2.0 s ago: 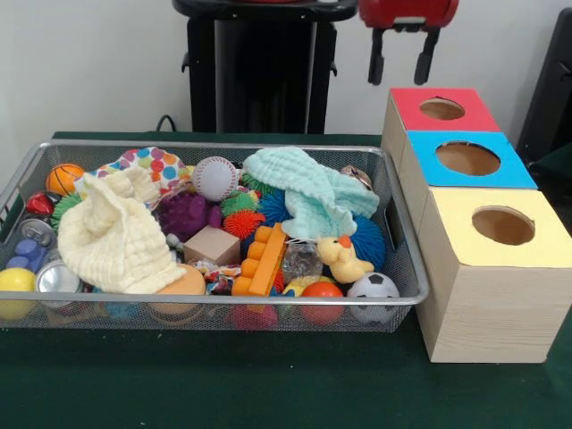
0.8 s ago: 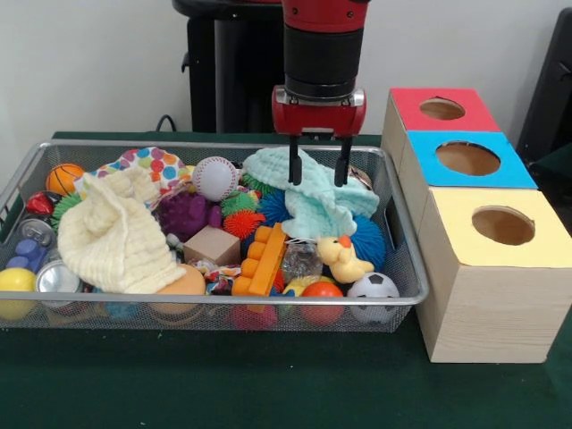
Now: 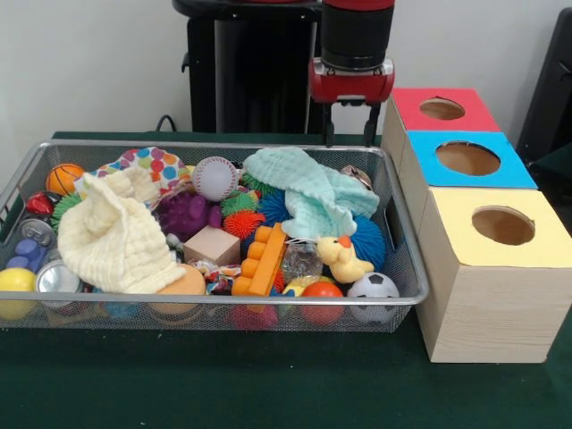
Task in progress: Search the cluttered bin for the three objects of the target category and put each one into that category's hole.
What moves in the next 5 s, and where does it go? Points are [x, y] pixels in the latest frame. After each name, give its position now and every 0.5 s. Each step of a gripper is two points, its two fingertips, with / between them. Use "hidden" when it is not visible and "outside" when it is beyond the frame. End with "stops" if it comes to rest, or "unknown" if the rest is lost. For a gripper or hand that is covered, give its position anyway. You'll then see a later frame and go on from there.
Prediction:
yellow plush duck: [343, 259] [343, 259] [343, 259] [343, 259] [339, 264] [338, 268] stops
mint green cloth: [313, 191] [313, 191] [313, 191] [312, 193] [308, 206] [316, 218] stops
orange toy brick: [260, 264] [260, 264] [260, 264] [260, 264] [255, 264] [245, 260] stops
crumpled clear plastic: [301, 262] [301, 262] [301, 262] [301, 262] [293, 266] [282, 272] stops
blue spiky ball: [361, 242] [361, 242] [361, 242] [361, 242] [361, 250] [367, 263] [369, 263] [366, 257] stops
gripper: [359, 142]/[330, 142] [358, 126]/[329, 126] [355, 155]/[327, 156] [353, 188]/[324, 189] [349, 225]/[319, 226] [356, 250]/[325, 251] [361, 246]/[329, 248] [369, 216]/[335, 217] [382, 181]/[345, 182] [377, 201]/[342, 203] [368, 233]/[334, 234]

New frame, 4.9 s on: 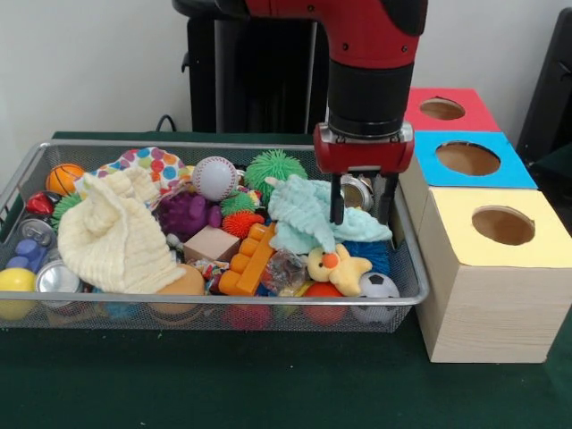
yellow plush duck: [339, 268] [335, 269] [333, 269] [333, 269] [337, 270] [341, 281] [341, 283] [341, 284] [341, 283] [343, 286] [345, 285]
gripper: [372, 222]/[338, 223] [357, 253]/[323, 254] [351, 265]/[318, 267] [350, 269]/[317, 271] [355, 269]/[322, 271] [365, 262]/[330, 264] [372, 259]/[335, 262] [371, 263]/[336, 266] [370, 279]/[336, 282] [379, 287]/[344, 290] [385, 291]/[350, 295]

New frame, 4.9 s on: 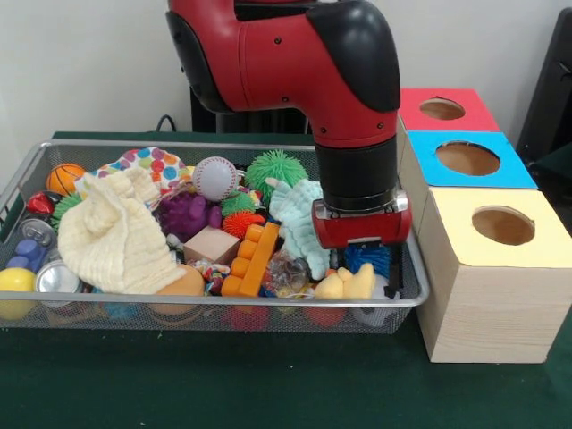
gripper: [385, 291]/[350, 295] [384, 280]/[349, 282] [388, 253]/[353, 251] [365, 239]/[331, 234] [360, 243]/[325, 239] [360, 266]/[322, 264] [379, 278]/[340, 280] [409, 286]/[369, 291] [421, 291]/[382, 298] [411, 274]/[373, 280] [400, 260]/[361, 266]

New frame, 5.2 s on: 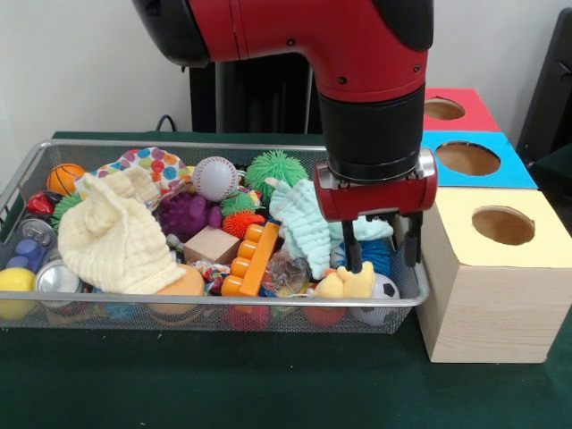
gripper: [399, 268]/[357, 274] [405, 277]/[362, 284] [392, 257]/[352, 263] [369, 229]/[331, 235] [362, 229]/[324, 235] [362, 232]/[324, 238] [364, 250]/[328, 256] [366, 273]/[331, 280] [364, 280]/[330, 288] stops

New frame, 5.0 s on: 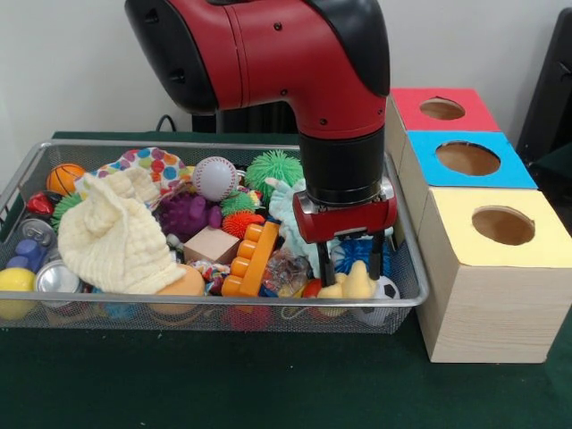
yellow plush duck: [346, 290] [346, 290] [348, 290] [348, 291] [347, 290] [347, 288] [352, 286] [356, 285] [356, 285] [357, 282] [365, 268]
gripper: [366, 280]/[332, 288] [366, 280]/[332, 288] [362, 280]/[336, 287] [348, 284]/[348, 284] [355, 282]/[340, 285] [365, 278]/[331, 286] [361, 273]/[339, 278] [350, 275]/[350, 275] [350, 275]/[350, 275] [352, 270]/[352, 270] [357, 256]/[357, 256]

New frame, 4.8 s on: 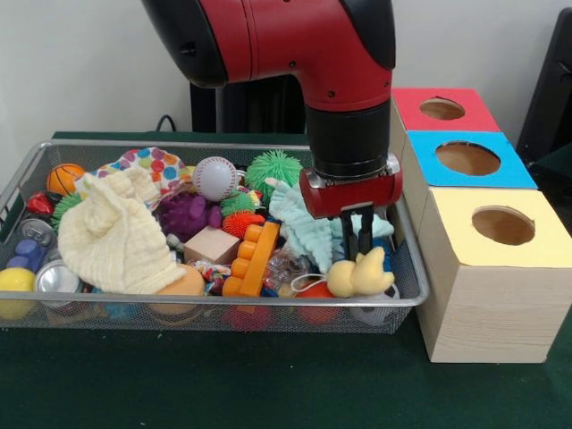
yellow plush duck: [360, 275] [372, 256] [371, 263] [363, 282] stops
gripper: [354, 265]/[354, 265] [361, 249]/[361, 249] [374, 227]/[366, 229] [396, 202]/[360, 209] [396, 191]/[360, 199] [390, 197]/[355, 203] [395, 221]/[362, 229] [399, 241]/[368, 249] stops

